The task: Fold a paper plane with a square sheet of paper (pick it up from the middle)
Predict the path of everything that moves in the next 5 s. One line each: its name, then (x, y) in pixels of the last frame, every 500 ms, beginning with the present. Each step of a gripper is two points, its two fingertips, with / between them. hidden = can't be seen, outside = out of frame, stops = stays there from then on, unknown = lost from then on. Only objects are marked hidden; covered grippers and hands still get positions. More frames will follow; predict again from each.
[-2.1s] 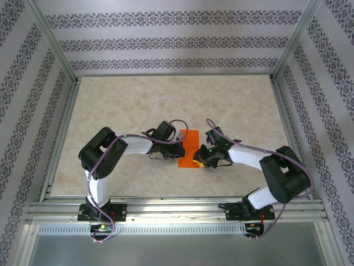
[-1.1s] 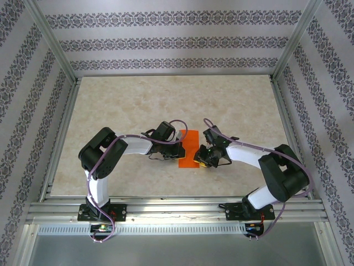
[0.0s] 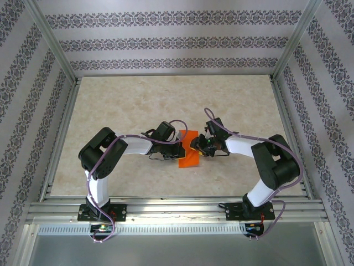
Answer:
orange paper sheet: (189, 149) (189, 149) (194, 140) (211, 130) (209, 139) (193, 145) (189, 145) stops
robot's left gripper: (185, 157)/(185, 156) (184, 157)/(185, 157) (182, 151)/(185, 151) (165, 135)/(172, 135) (143, 134)/(152, 133) (136, 135)/(146, 133) (168, 140)/(175, 139) (175, 145)/(182, 143) stops
robot's right gripper: (191, 147)/(196, 151) (193, 146)/(195, 147) (193, 143)/(193, 143) (212, 122)/(212, 122) (213, 129)/(213, 129) (175, 143)/(183, 140) (198, 144)/(199, 145) (197, 146)/(197, 146) stops

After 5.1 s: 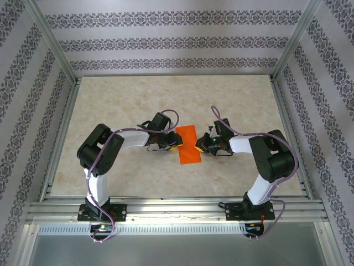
orange paper sheet: (188, 145) (188, 145) (188, 145) (189, 145) (189, 145) (185, 146) (185, 145) (184, 145) (183, 144) (179, 144) (177, 145)
robot's left gripper: (178, 146)/(182, 144) (178, 146)/(182, 144) (179, 143)/(184, 141) (180, 141)/(182, 140) (181, 141)/(181, 141) (177, 143)/(177, 143) (177, 143)/(177, 143) (176, 144)/(177, 143) (176, 144)/(177, 143) (165, 138)/(171, 134) (178, 120)/(181, 119)
robot's right gripper: (195, 147)/(195, 147) (195, 147)/(195, 147) (195, 147)/(195, 147) (195, 146)/(195, 147) (197, 144)/(199, 146) (185, 158)/(190, 154) (177, 168)/(181, 160) (179, 163)/(182, 159) (182, 159)/(182, 159) (180, 156)/(180, 155) (177, 154)/(177, 154)

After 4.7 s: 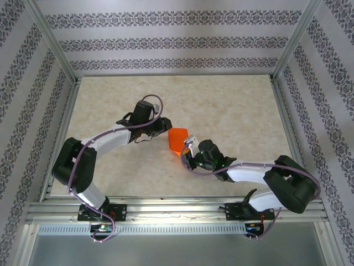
robot's left gripper: (166, 129)/(171, 126) (180, 125)/(182, 124) (178, 135)/(181, 134) stops

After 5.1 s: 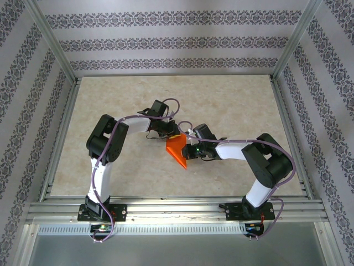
robot's left gripper: (178, 135)/(180, 134) (175, 130)/(175, 130) (175, 149)/(175, 149) (177, 152)/(177, 152) (176, 152)/(177, 152) stops
robot's right gripper: (182, 153)/(182, 153) (182, 153)/(182, 153) (182, 153)/(182, 153) (182, 154)/(182, 154) (182, 153)/(182, 153) (182, 153)/(182, 153) (182, 153)/(183, 153) (177, 155)/(177, 155) (176, 161)/(176, 161) (178, 164)/(178, 164) (177, 161)/(177, 161)

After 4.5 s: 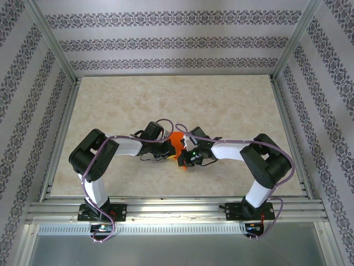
robot's right gripper: (178, 164)/(178, 164) (177, 161)/(177, 161) (180, 165)/(180, 165) (185, 171)/(185, 171) (179, 161)/(179, 161) (180, 165)/(180, 166) (180, 160)/(181, 160) stops

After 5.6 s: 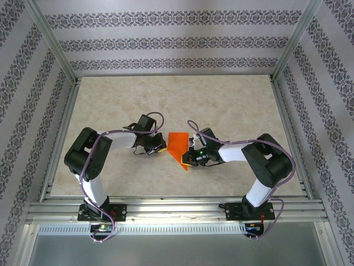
robot's left gripper: (165, 148)/(165, 148) (169, 143)/(169, 143) (172, 149)/(172, 148) (172, 149)/(172, 149) (172, 149)/(172, 149) (170, 148)/(170, 148) (175, 154)/(175, 154) (175, 154)/(175, 154) (173, 155)/(173, 154) (168, 152)/(172, 150) (159, 154)/(165, 150)
robot's right gripper: (182, 163)/(182, 163) (182, 163)/(182, 163) (182, 163)/(182, 163) (179, 160)/(179, 160) (175, 160)/(176, 160) (176, 161)/(176, 161) (177, 161)/(177, 161) (186, 167)/(186, 168) (196, 142)/(203, 142) (195, 147)/(201, 148) (183, 152)/(187, 153)

